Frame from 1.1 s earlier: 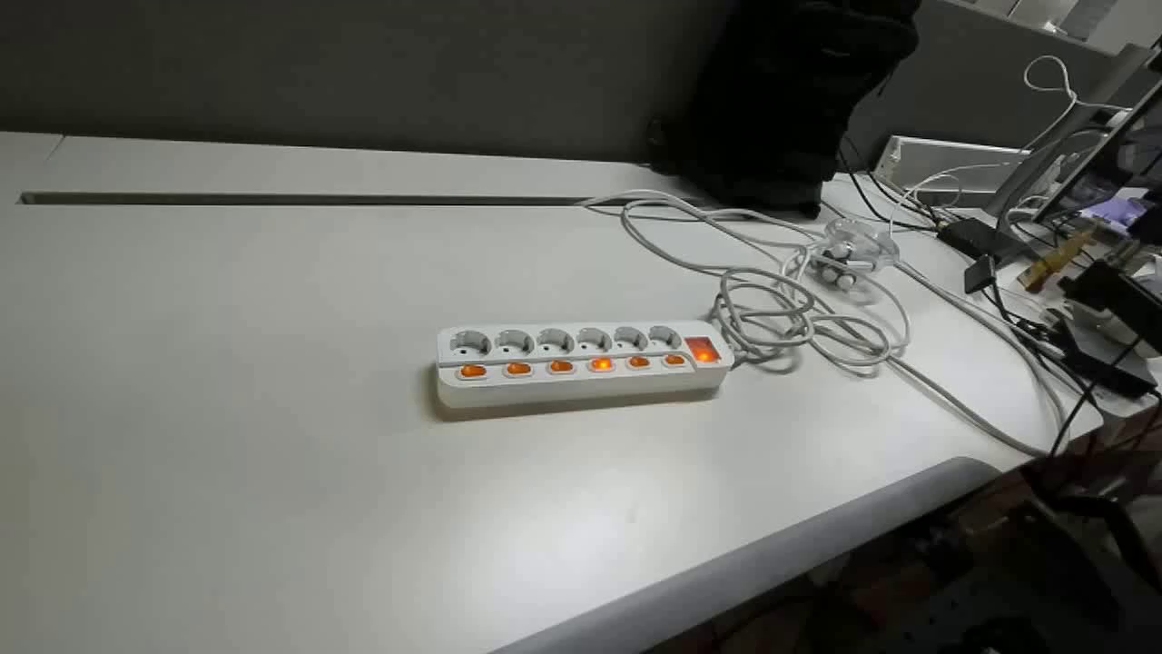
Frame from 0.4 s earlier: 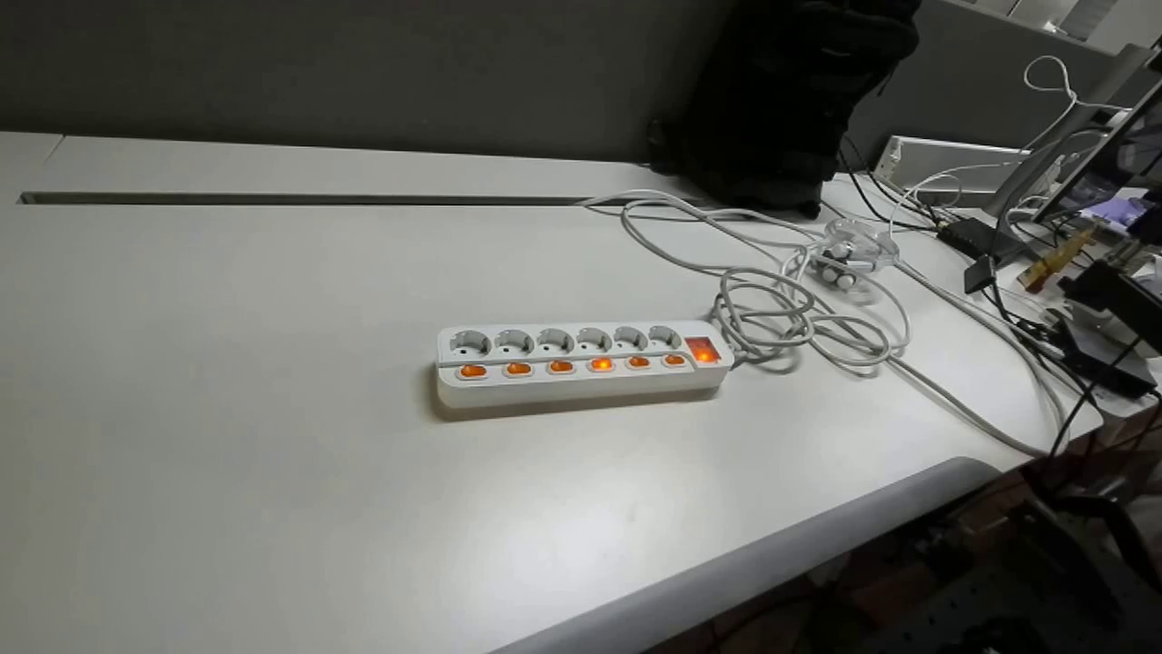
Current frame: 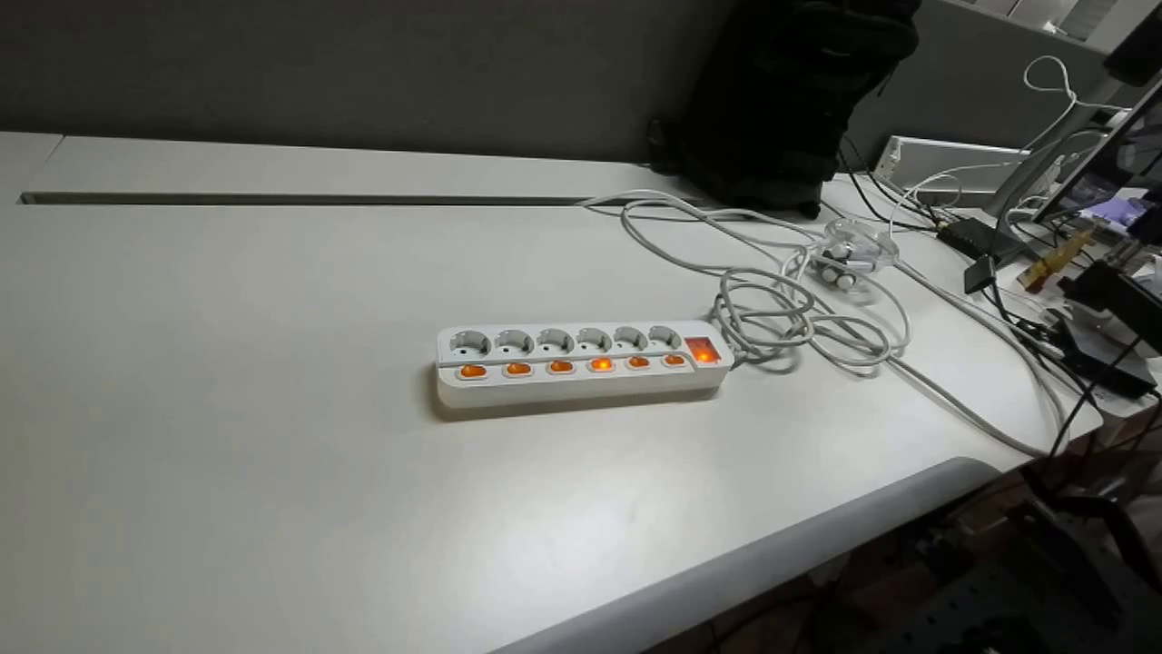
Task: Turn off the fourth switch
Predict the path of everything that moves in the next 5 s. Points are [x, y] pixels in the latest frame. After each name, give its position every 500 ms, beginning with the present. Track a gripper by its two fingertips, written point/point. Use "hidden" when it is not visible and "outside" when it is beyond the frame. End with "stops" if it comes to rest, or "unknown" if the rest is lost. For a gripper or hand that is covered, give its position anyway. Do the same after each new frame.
black robot gripper: outside [910, 211]/[904, 205] [832, 313]/[826, 305] [768, 349]/[763, 340] [708, 357]/[704, 348] [674, 357]/[670, 348] [668, 358]/[665, 349] [647, 364]/[643, 355] [630, 367]/[626, 358] [623, 370]/[620, 361] [614, 369]/[611, 360]

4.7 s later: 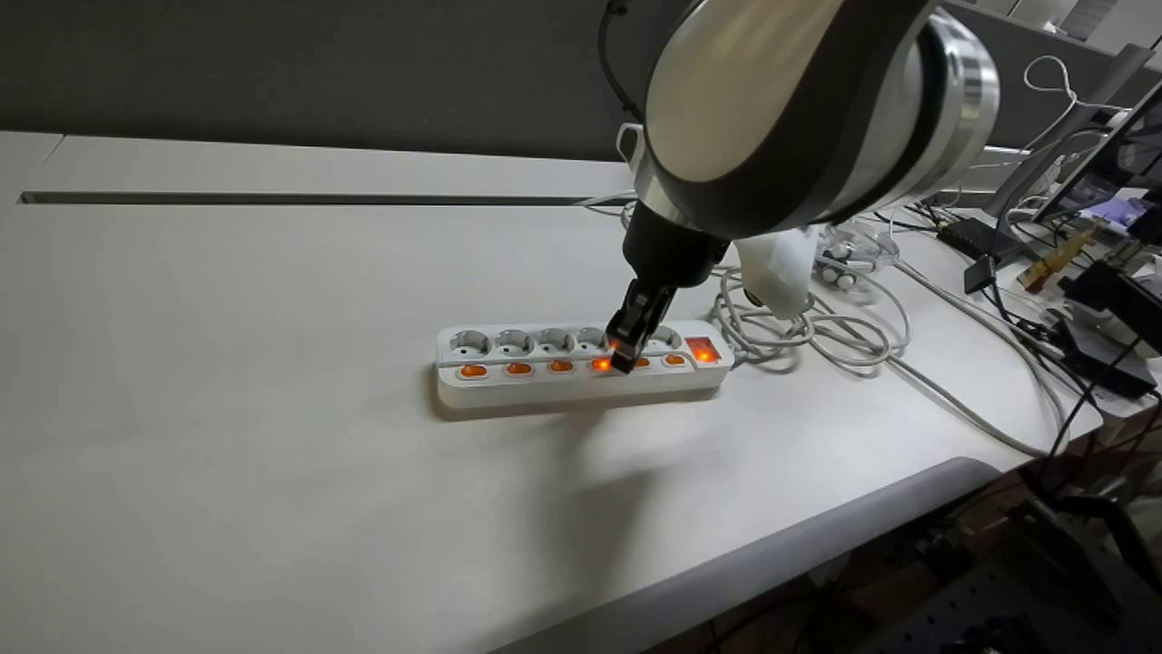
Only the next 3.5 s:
black robot gripper: [621, 371]/[617, 362] [611, 369]/[608, 360] [600, 365]/[597, 356] [590, 352]/[587, 344] [596, 347]/[593, 340] [601, 349]/[597, 341] [605, 354]/[602, 346] [610, 359]/[606, 350]

